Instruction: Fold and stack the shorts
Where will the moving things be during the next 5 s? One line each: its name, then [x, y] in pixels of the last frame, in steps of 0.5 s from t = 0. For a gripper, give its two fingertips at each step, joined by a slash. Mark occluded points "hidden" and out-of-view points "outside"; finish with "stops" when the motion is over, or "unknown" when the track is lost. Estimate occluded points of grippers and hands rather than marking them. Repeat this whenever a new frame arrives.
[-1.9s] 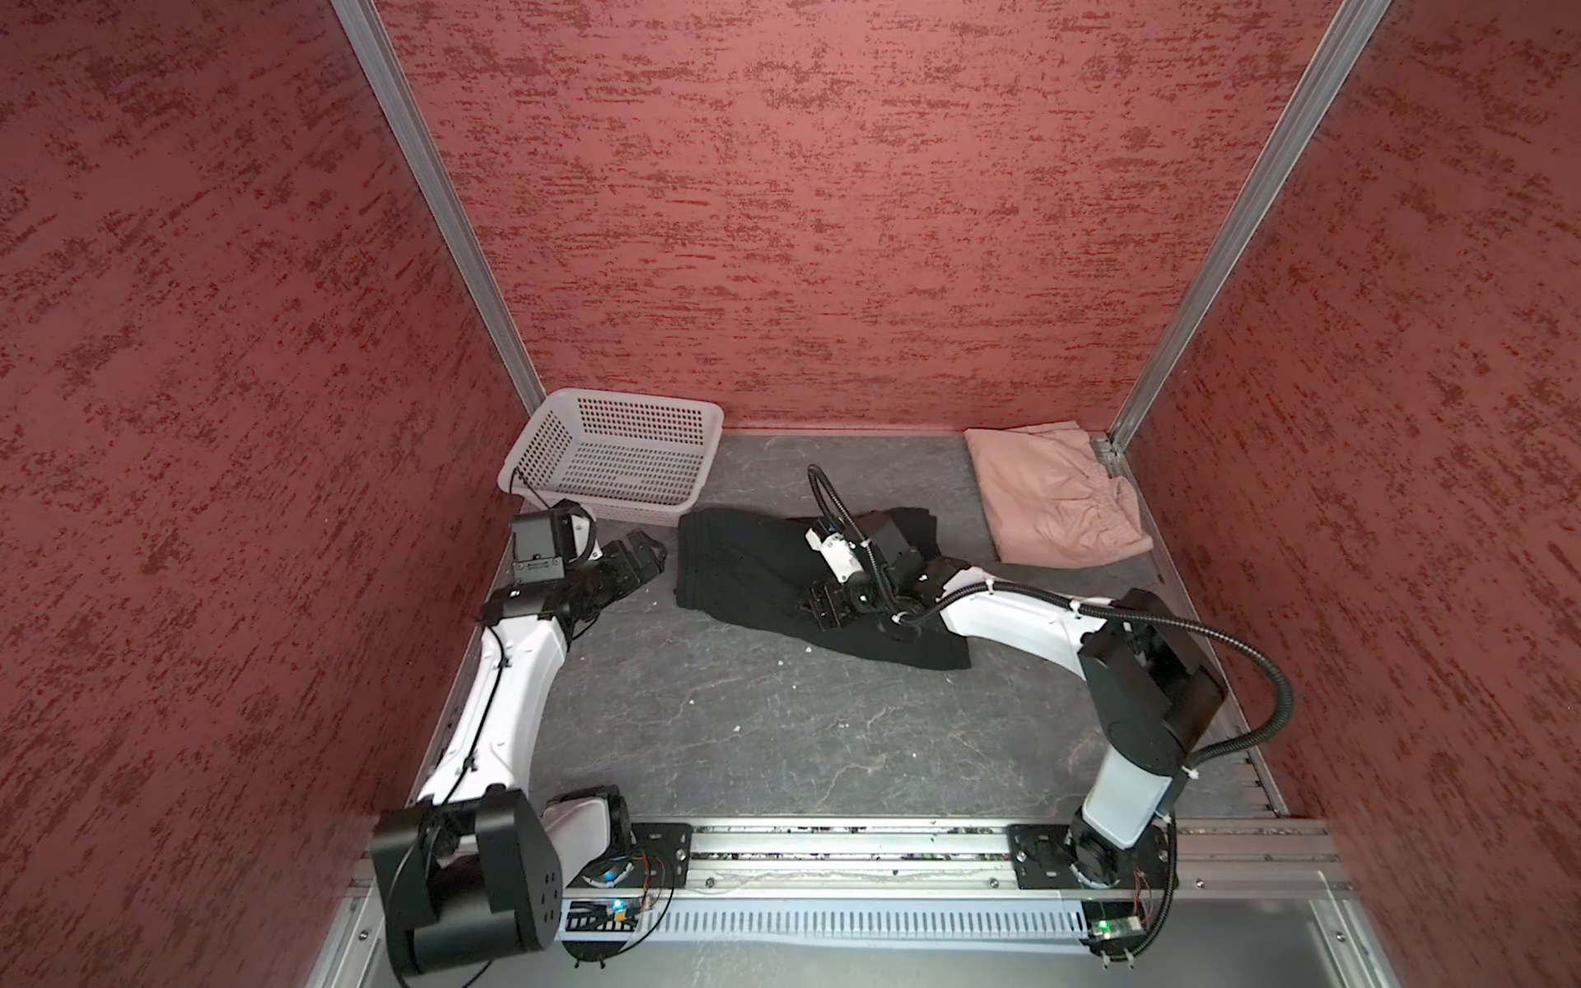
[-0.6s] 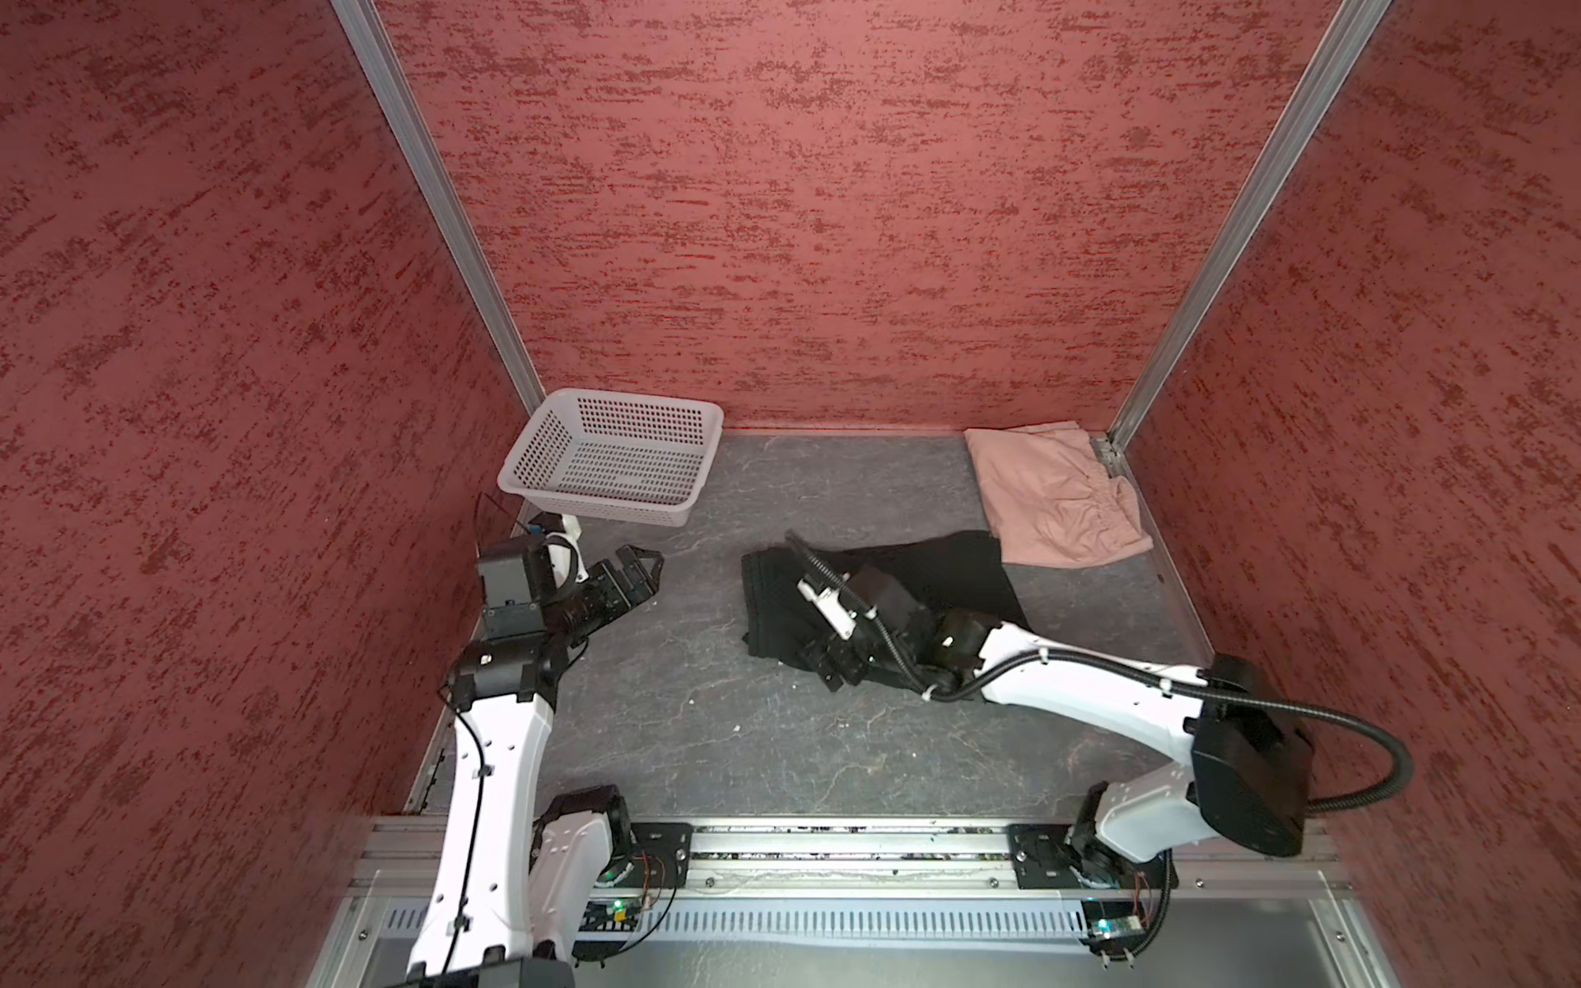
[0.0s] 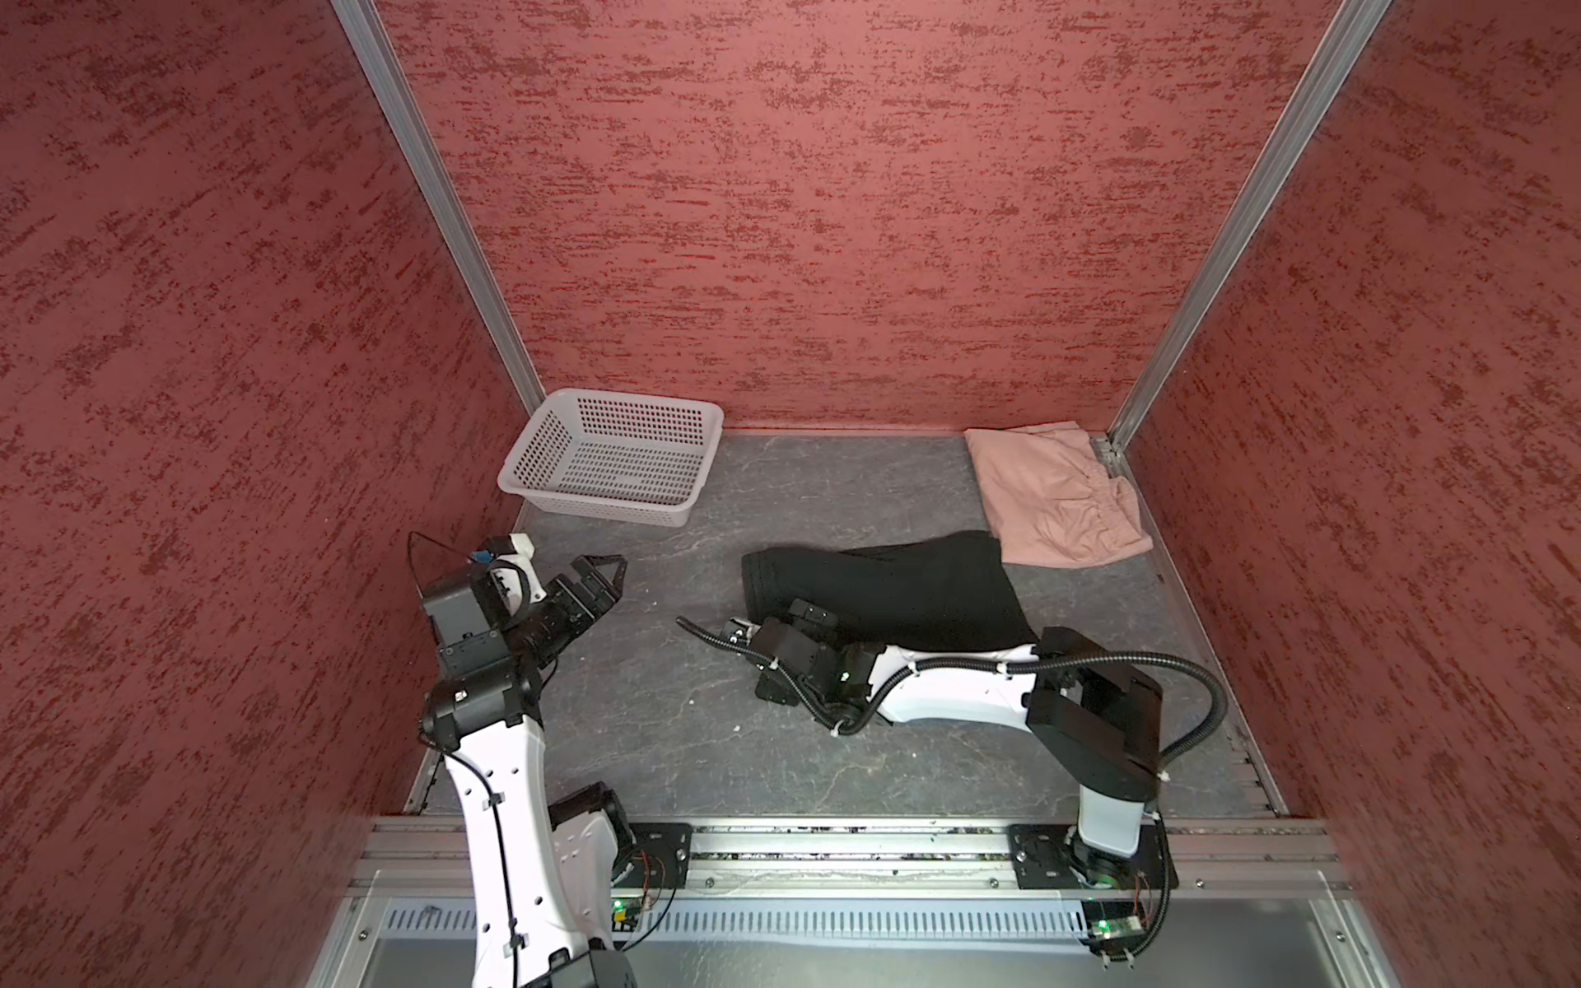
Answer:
black shorts: [892, 605] [892, 605] [892, 605] [892, 605] [892, 605] [892, 606] [892, 607] [885, 619] [874, 625] [845, 619] [814, 614]
robot's left gripper: [581, 598]/[622, 561] [591, 602]/[630, 565] [596, 602]/[633, 565] [659, 629]/[688, 591] [724, 625]/[750, 590] [747, 638]/[773, 601] [764, 616]/[776, 600] [758, 593]/[767, 587] [748, 601]/[760, 596] [728, 594]/[740, 590] [691, 577]/[703, 573]
robot's right gripper: [773, 664]/[797, 608] [764, 668]/[780, 611] [754, 653]/[765, 616] [762, 623]/[766, 618] [758, 630]/[763, 624] [758, 629]/[762, 623] [757, 632]/[764, 623] [812, 574]/[828, 565] [817, 582]/[821, 581] [798, 584]/[815, 582] [816, 590]/[823, 588]

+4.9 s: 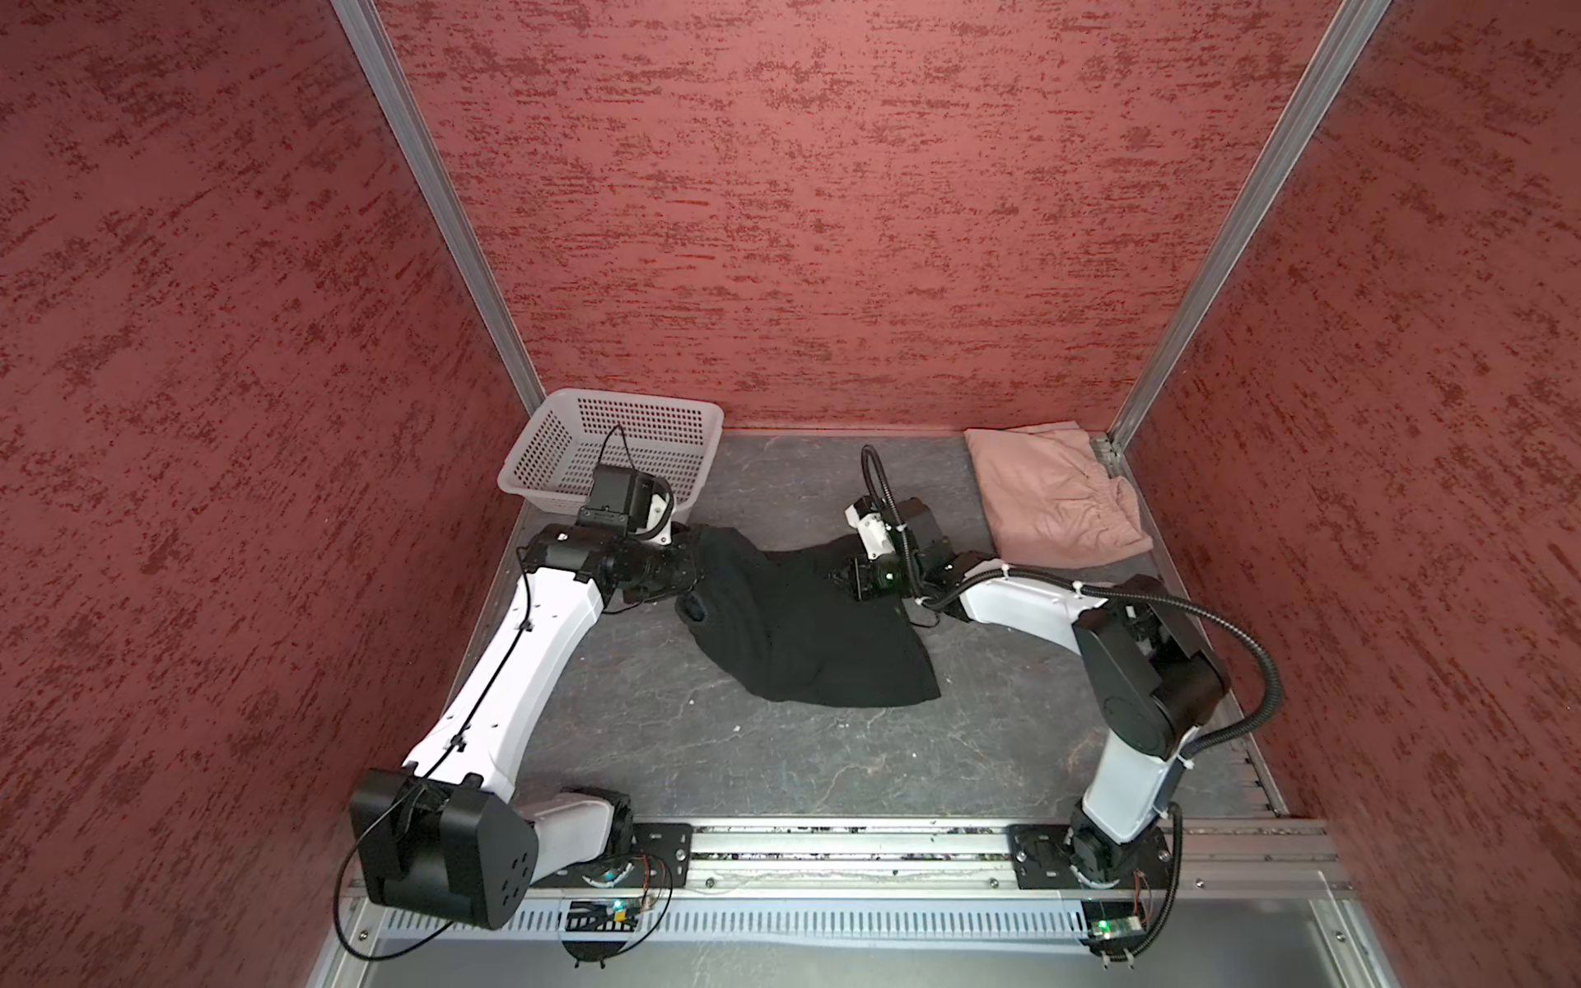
black shorts: [818, 613] [798, 621] [784, 627] [786, 625] [788, 623] [799, 620] stops
robot's left gripper: [693, 576]/[706, 572] [694, 570]/[707, 568] [692, 572]/[704, 569] [692, 572]/[704, 570] [692, 572]/[704, 570] [735, 576]/[747, 574] [797, 577]/[820, 576] [812, 560]/[874, 561] [698, 597]/[756, 580] [698, 625]/[751, 605] [703, 622]/[755, 603]
robot's right gripper: [829, 576]/[840, 574] [744, 625]/[749, 623] [766, 598]/[773, 596] [745, 582]/[749, 581] [736, 576]/[755, 573] [859, 585]/[875, 587] [849, 581]/[861, 584] [875, 574]/[898, 580] [852, 595]/[885, 598] [818, 622]/[858, 619] [817, 612]/[857, 607]

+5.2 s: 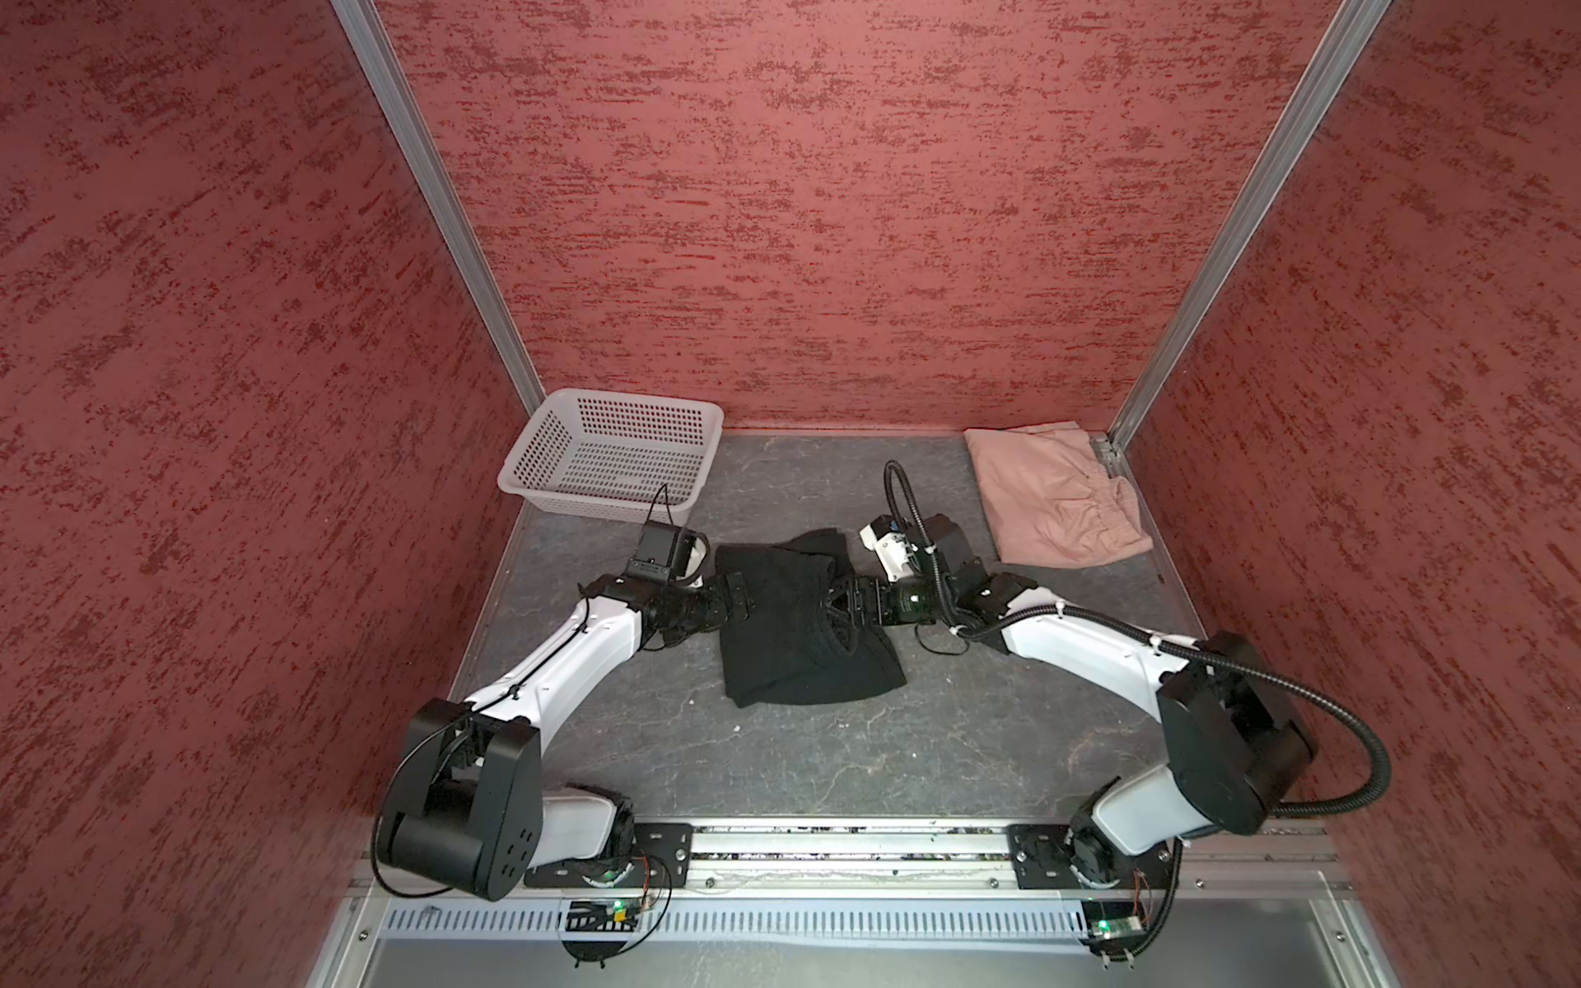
robot's left gripper: [703, 622]/[755, 603] [703, 626]/[755, 607] [704, 628]/[755, 608] [700, 632]/[753, 613] [692, 630]/[745, 611] [707, 636]/[760, 621] [712, 637]/[766, 623] [697, 622]/[750, 606] [723, 632]/[772, 616] [734, 634]/[782, 620] [742, 634]/[790, 622]
robot's right gripper: [821, 606]/[861, 603] [820, 618]/[861, 619] [802, 627]/[840, 628] [801, 625]/[815, 626] [805, 600]/[810, 601] [841, 633]/[848, 635] [863, 603]/[905, 599] [839, 627]/[851, 626] [831, 621]/[867, 616] [869, 618]/[916, 609] [857, 618]/[896, 610]

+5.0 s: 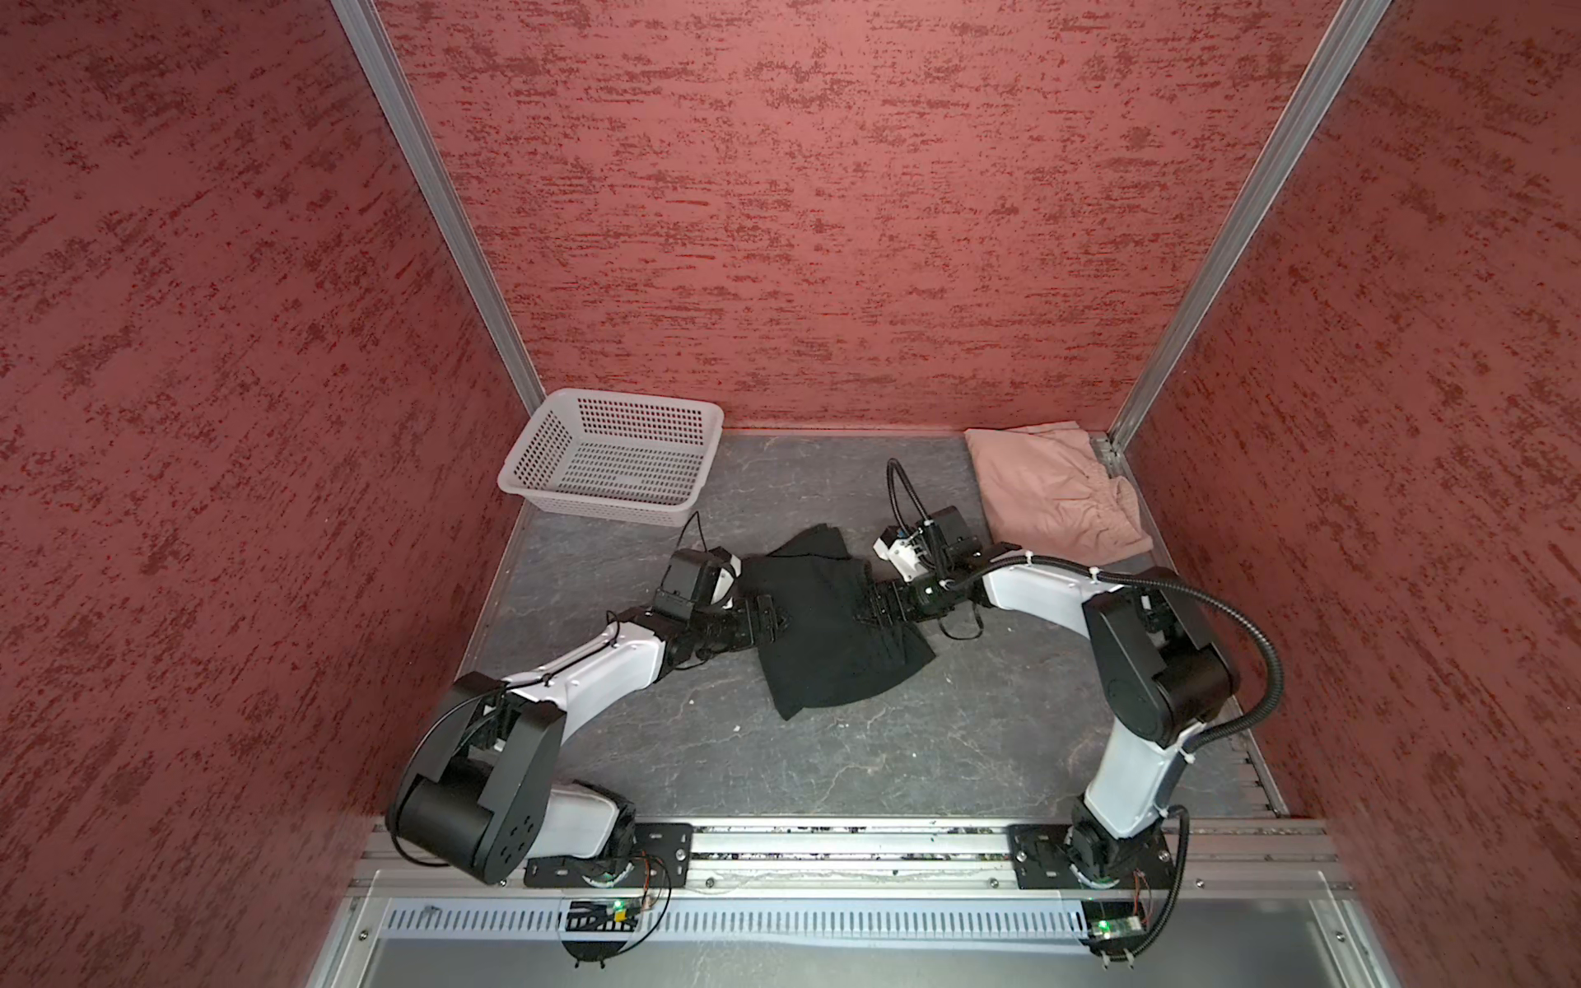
black shorts: [833, 622] [835, 620] [835, 620] [830, 625] [823, 632] [818, 635] [818, 631] [879, 563] [983, 470] [1053, 468] [1059, 487]
robot's left gripper: [742, 634]/[790, 622] [745, 638]/[793, 626] [749, 641]/[797, 630] [751, 641]/[798, 630] [751, 637]/[799, 626] [750, 637]/[798, 626] [743, 636]/[792, 626] [723, 625]/[773, 613] stops
robot's right gripper: [857, 618]/[896, 610] [865, 602]/[904, 589] [857, 590]/[893, 577] [851, 599]/[879, 590] [849, 622]/[870, 615] [825, 623]/[853, 620] [836, 614]/[842, 614] [887, 531]/[893, 531] [994, 431]/[1000, 432] [1076, 455]/[1079, 456] [1093, 474]/[1097, 477]

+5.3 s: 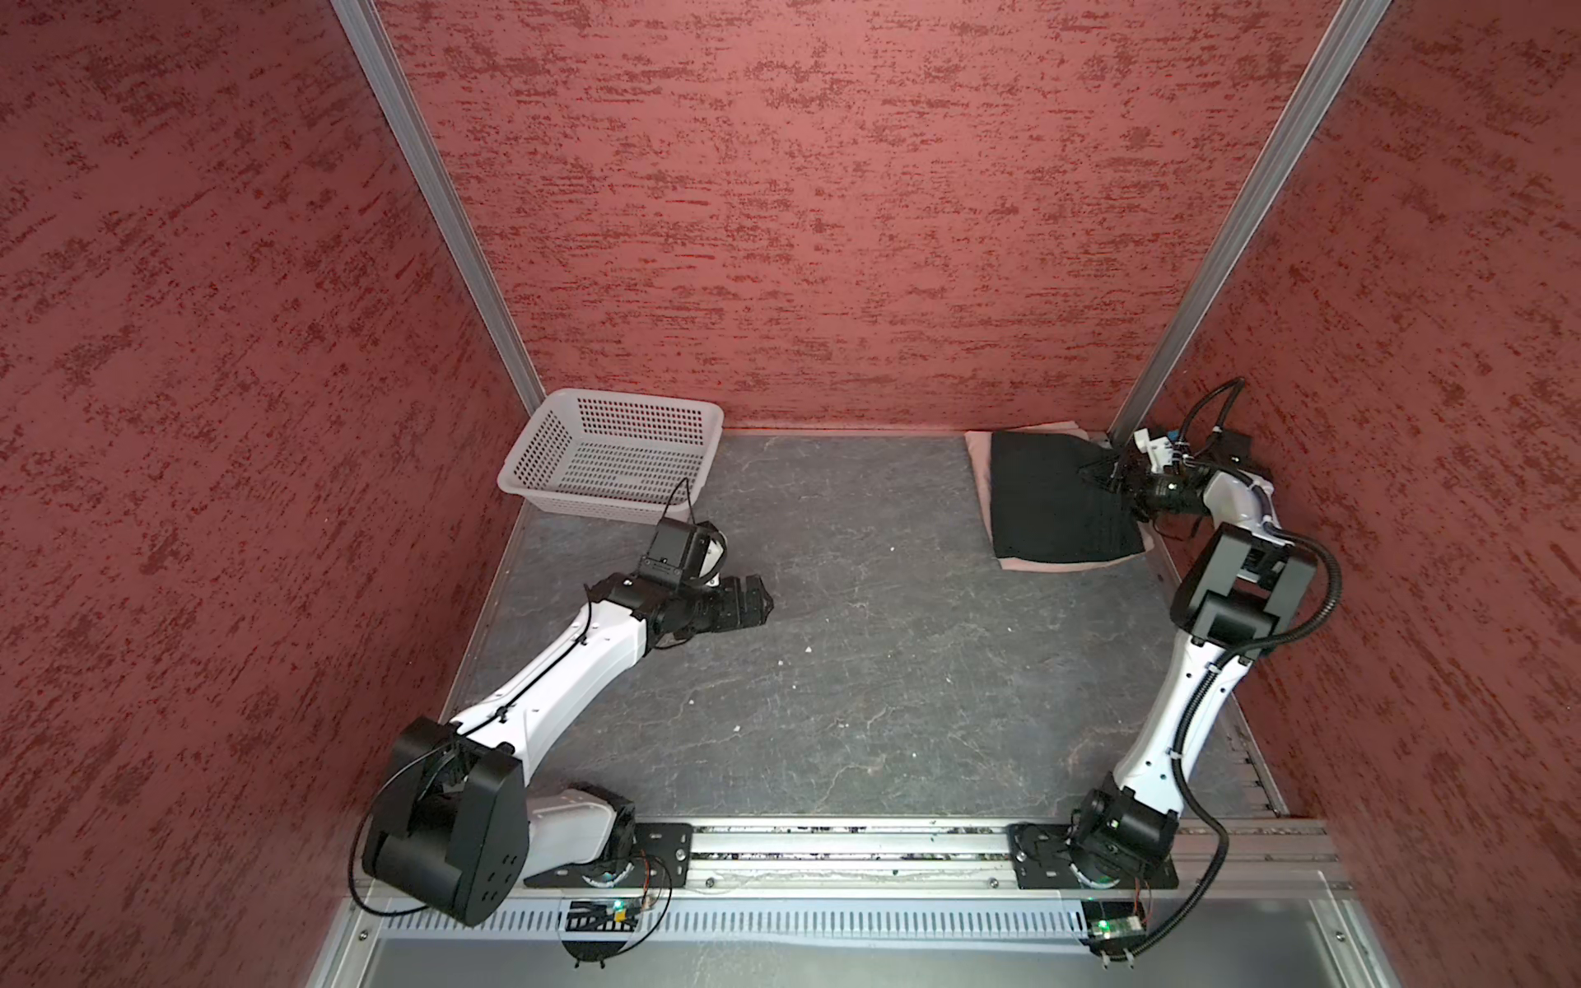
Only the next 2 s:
robot's left gripper: [717, 615]/[771, 605] [689, 588]/[748, 580] [626, 583]/[689, 569] [586, 576]/[648, 564] [621, 560]/[678, 557]
robot's right gripper: [1088, 473]/[1108, 494] [1133, 451]/[1173, 477] [1079, 493]/[1131, 510] [1036, 559]/[1092, 571] [1024, 557]/[1081, 561]

